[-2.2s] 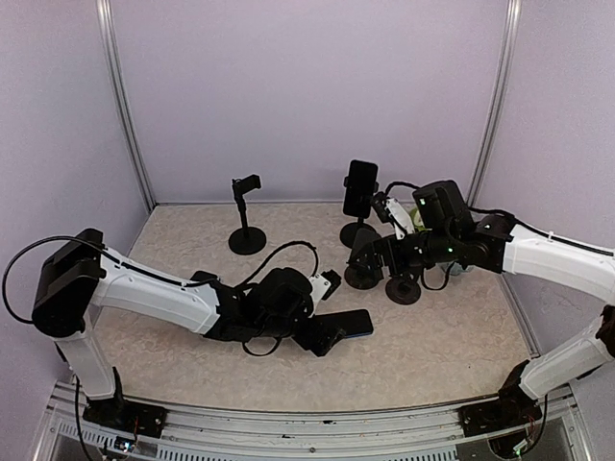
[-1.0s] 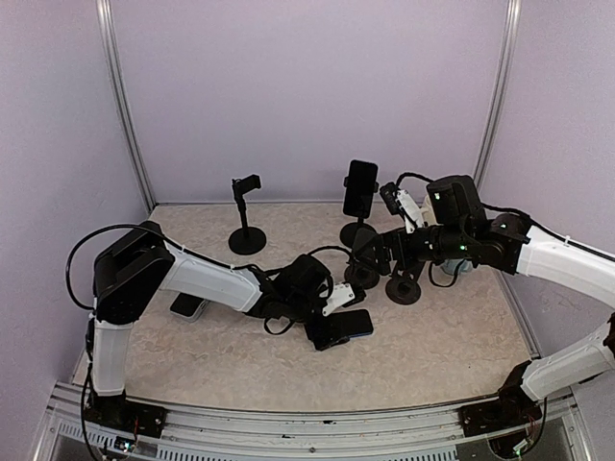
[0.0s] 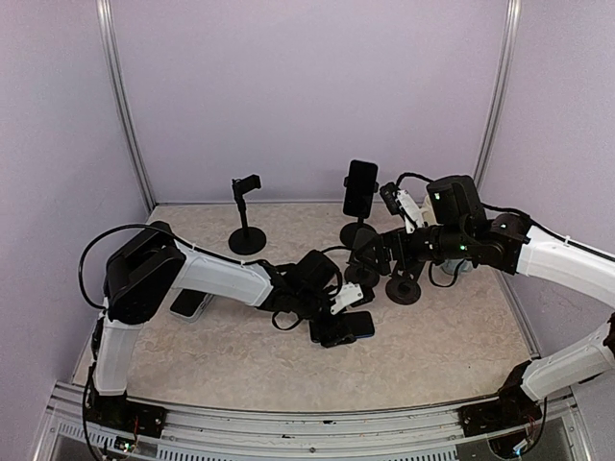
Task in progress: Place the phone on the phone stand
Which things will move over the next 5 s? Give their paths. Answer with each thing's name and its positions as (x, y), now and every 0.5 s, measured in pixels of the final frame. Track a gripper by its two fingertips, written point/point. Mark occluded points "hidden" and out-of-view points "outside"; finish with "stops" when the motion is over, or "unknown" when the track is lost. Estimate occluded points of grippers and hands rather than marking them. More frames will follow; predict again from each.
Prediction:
black phone with blue edge: (341, 325) (341, 325) (333, 323) (318, 312) (319, 303) (323, 298) (325, 296) (327, 296) (330, 297) stops
robot's left gripper: (343, 313)/(353, 342) (344, 313)/(353, 338) (336, 311)/(347, 334) (312, 299)/(328, 321) (316, 280)/(337, 302) (316, 276)/(341, 299) (316, 272)/(342, 295) (321, 272)/(348, 295) (322, 271)/(350, 293) (320, 270)/(353, 297) (297, 261)/(337, 290)
robot's right gripper: (356, 255)/(385, 243) (356, 256)/(385, 244) (356, 255)/(386, 243) (354, 254)/(382, 245) (348, 258)/(374, 252) (340, 265)/(364, 263) (324, 278)/(343, 278) (316, 283)/(330, 283) (322, 282)/(326, 282) (324, 284)/(326, 284) (330, 287)/(332, 287)

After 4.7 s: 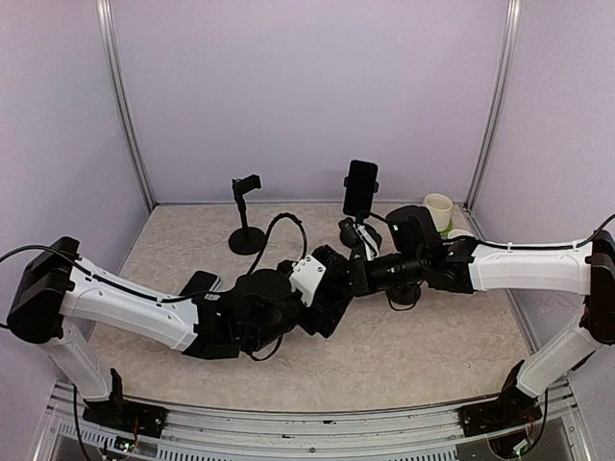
black phone with blue edge: (332, 300) (337, 295) (343, 293) (346, 292) (349, 292) (350, 294) (350, 295) (350, 295) (351, 291) (350, 279) (350, 270)
black clamp phone stand with round base: (247, 219) (247, 219) (247, 219) (247, 219) (247, 219) (247, 219) (247, 219) (247, 219) (265, 240) (295, 278) (305, 297)
robot's left gripper: (313, 268)/(351, 298) (265, 238)/(307, 257) (196, 208)/(232, 206) (201, 203)/(231, 199) (217, 190)/(239, 190) (228, 187)/(246, 189) (234, 191)/(245, 192) (238, 191)/(244, 192) (251, 205)/(257, 207) (284, 247)/(288, 252) (298, 274)/(303, 285)
robot's right gripper: (325, 285)/(327, 285) (334, 286)/(336, 286) (341, 284)/(343, 283) (344, 284)/(346, 283) (347, 283)/(349, 283) (347, 286)/(350, 285) (348, 287)/(350, 286) (348, 286)/(350, 286) (348, 284)/(350, 283) (346, 272)/(348, 270) (349, 260)/(350, 257)

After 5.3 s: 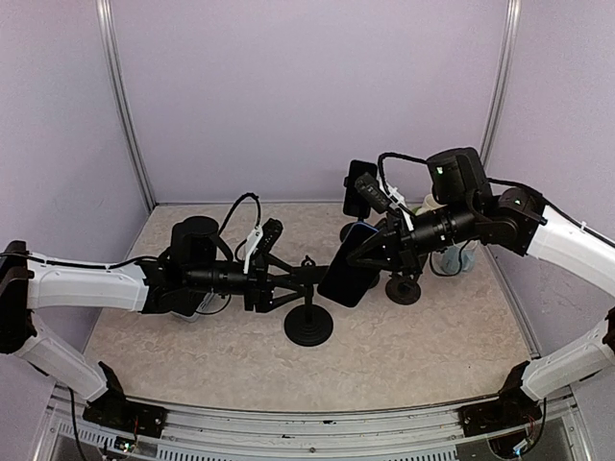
black phone with blue edge: (350, 265) (350, 260) (349, 260) (349, 259) (348, 260) (339, 263) (329, 263) (325, 263) (315, 274) (303, 291) (299, 300)
black clamp phone stand with round base: (308, 305) (308, 305) (307, 304) (307, 304) (307, 304) (307, 304) (307, 304) (307, 304) (307, 309) (304, 320) (303, 325)
robot's left gripper: (299, 275)/(305, 292) (292, 274)/(296, 290) (294, 274)/(295, 291) (300, 276)/(300, 288) (299, 274)/(300, 289) (297, 275)/(298, 283) (298, 275)/(299, 289) (296, 276)/(297, 283) (296, 278)/(296, 286) (294, 289)/(293, 296) (291, 293)/(291, 301)
robot's right gripper: (348, 260)/(348, 257) (349, 255)/(349, 251) (349, 256)/(349, 253) (348, 256)/(348, 252) (347, 257)/(347, 253) (339, 261)/(339, 258) (324, 257)/(324, 254) (325, 260)/(324, 257) (305, 277)/(303, 273) (294, 291)/(292, 288) (294, 296)/(292, 293)

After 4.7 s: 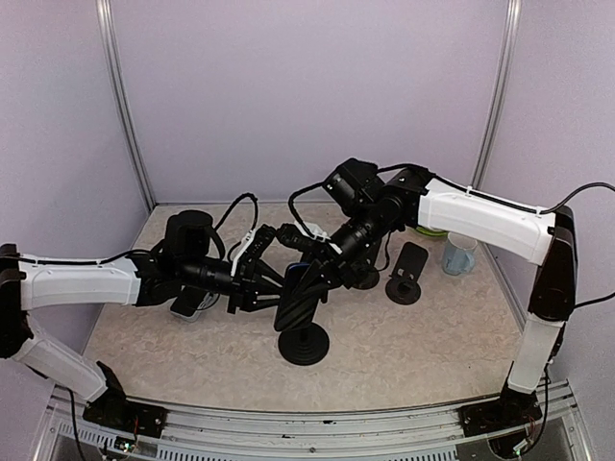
black clamp phone stand with round base: (304, 324) (303, 326) (302, 327) (301, 327) (301, 327) (298, 326) (296, 326) (294, 325) stops
robot's left gripper: (293, 291)/(292, 298) (291, 293)/(291, 301) (291, 297)/(290, 305) (293, 296)/(292, 304) (284, 294)/(284, 303) (279, 293)/(279, 301) (277, 291)/(278, 300) (265, 290)/(266, 298) (265, 290)/(267, 298) (272, 294)/(274, 302) (274, 296)/(276, 304)

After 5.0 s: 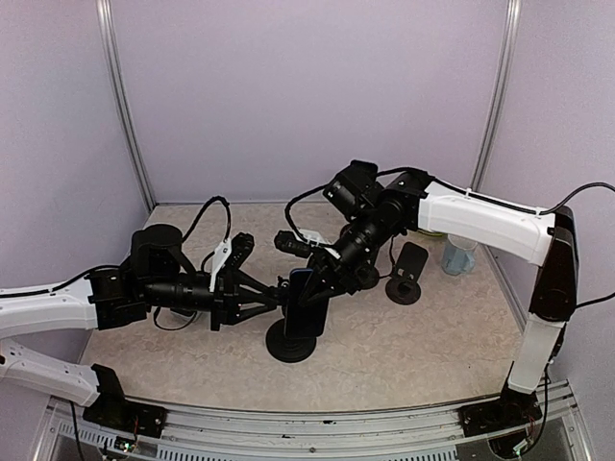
black phone with blue edge: (307, 303) (312, 289) (299, 270) (293, 294) (299, 296) (300, 296) (296, 293) (293, 292) stops
robot's right gripper: (302, 302)/(301, 299) (310, 294)/(308, 291) (300, 271)/(297, 267) (290, 305)/(287, 301) (305, 300)/(302, 297) (301, 294)/(299, 290) (298, 293)/(296, 289) (295, 293)/(293, 290) (292, 290)/(290, 286) stops

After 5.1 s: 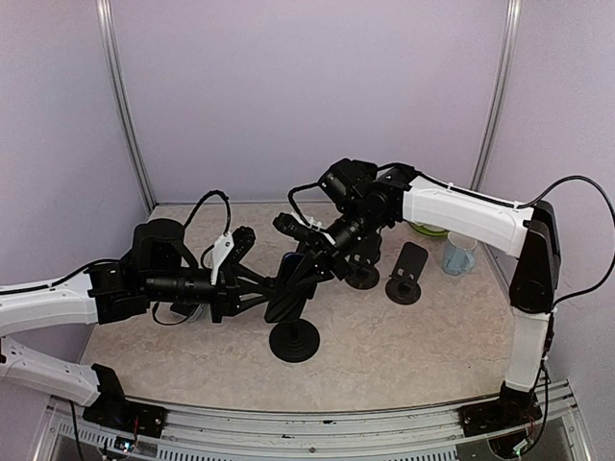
black phone with blue edge: (292, 287) (297, 289) (302, 290) (335, 289) (339, 290) (342, 297) (320, 293) (303, 304) (280, 297) (275, 280) (274, 285)
black clamp phone stand with round base: (293, 321) (290, 318) (287, 316) (269, 310) (259, 307) (256, 304) (256, 304) (256, 304) (256, 304) (258, 298) (258, 297)
robot's left gripper: (271, 287)/(273, 295) (270, 286)/(272, 294) (270, 285)/(273, 295) (282, 280)/(283, 306) (267, 247)/(276, 288) (203, 234)/(232, 247) (158, 255)/(188, 246) (184, 272)/(213, 266) (200, 264)/(229, 260) (211, 265)/(239, 264) (209, 268)/(237, 267)
robot's right gripper: (291, 287)/(289, 284) (292, 287)/(290, 284) (297, 288)/(296, 286) (339, 294)/(339, 292) (335, 288)/(335, 286) (336, 296)/(337, 293) (313, 292)/(314, 289) (294, 307)/(295, 304) (274, 299)/(275, 296) (273, 270)/(275, 267) (269, 282)/(270, 279)

